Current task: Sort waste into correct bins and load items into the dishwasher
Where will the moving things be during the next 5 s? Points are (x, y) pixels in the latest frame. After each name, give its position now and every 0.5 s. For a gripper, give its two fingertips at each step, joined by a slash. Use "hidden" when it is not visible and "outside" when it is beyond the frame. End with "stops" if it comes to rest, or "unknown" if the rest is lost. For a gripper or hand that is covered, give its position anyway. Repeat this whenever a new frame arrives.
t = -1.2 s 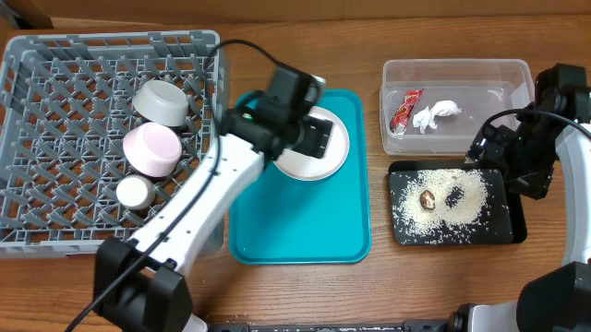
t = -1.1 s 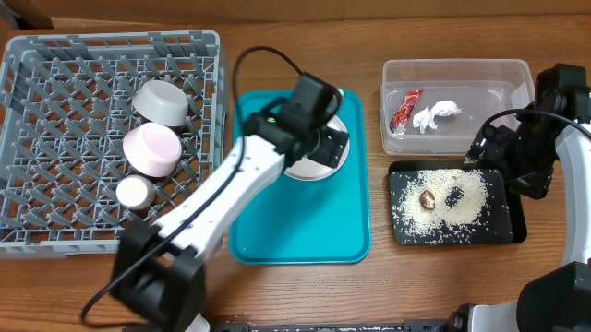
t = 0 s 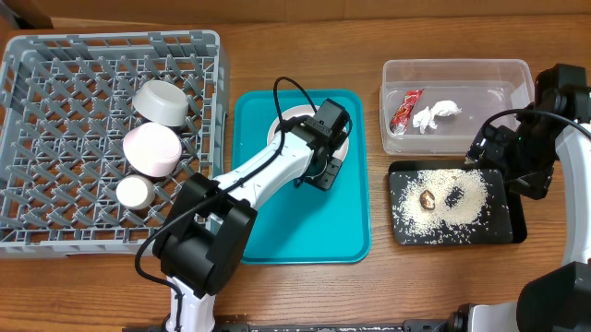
pale pink plate: (308, 142) (280, 163) (248, 131) (219, 98) (209, 110) (205, 125) stops
robot's left gripper: (311, 172)/(325, 179) (314, 181)/(315, 181) (304, 133)/(304, 133) (237, 90)/(237, 90) (208, 101)/(222, 94) (154, 116)/(193, 103) (189, 139)/(238, 140) (167, 195)/(225, 205) (153, 227)/(213, 238) stops
robot's right gripper: (467, 162)/(511, 187) (467, 163)/(510, 188) (467, 163)/(510, 188) (467, 163)/(510, 188) (466, 163)/(510, 188) (427, 124)/(471, 140) (409, 125)/(453, 133) (427, 160)/(474, 166) (437, 179)/(487, 183) (435, 178)/(485, 183) (431, 171)/(482, 171)

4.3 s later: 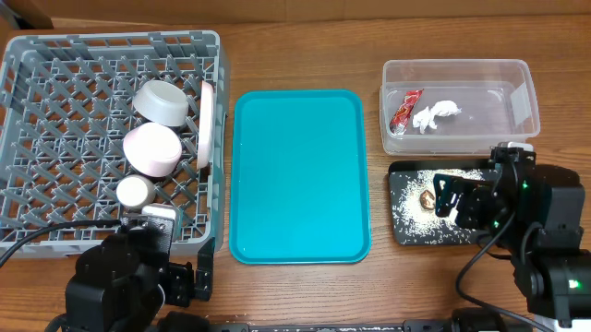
robot's left gripper: (153, 231)/(213, 241) (153, 231)/(213, 241) (153, 231)/(213, 241) (153, 231)/(213, 242) (153, 231)/(213, 242) (153, 231)/(213, 241) (153, 231)/(213, 242) (149, 227)/(209, 235) (163, 197)/(219, 203) (169, 183)/(222, 188) (182, 194)/(230, 197)
robot's right gripper: (436, 179)/(486, 183) (434, 183)/(484, 189) (433, 176)/(485, 168) (428, 188)/(478, 175) (426, 187)/(474, 180) (424, 189)/(471, 185) stops

